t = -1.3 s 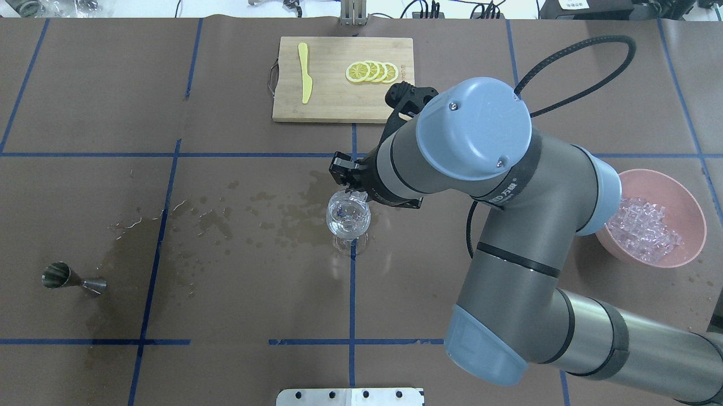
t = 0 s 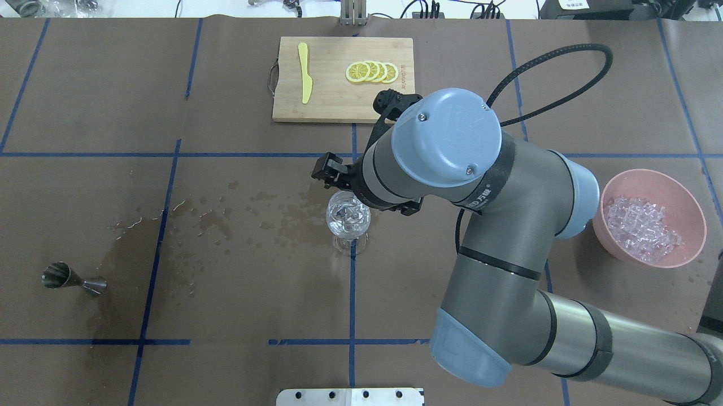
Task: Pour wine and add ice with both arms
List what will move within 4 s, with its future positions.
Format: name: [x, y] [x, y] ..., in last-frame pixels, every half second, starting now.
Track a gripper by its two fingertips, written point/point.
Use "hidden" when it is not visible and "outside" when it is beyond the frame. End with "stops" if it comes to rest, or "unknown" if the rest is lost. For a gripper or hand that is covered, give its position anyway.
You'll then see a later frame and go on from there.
robot's right gripper: [339, 182]/[388, 201] [447, 147]/[497, 159] [618, 130]/[669, 127] outside outside outside outside stops

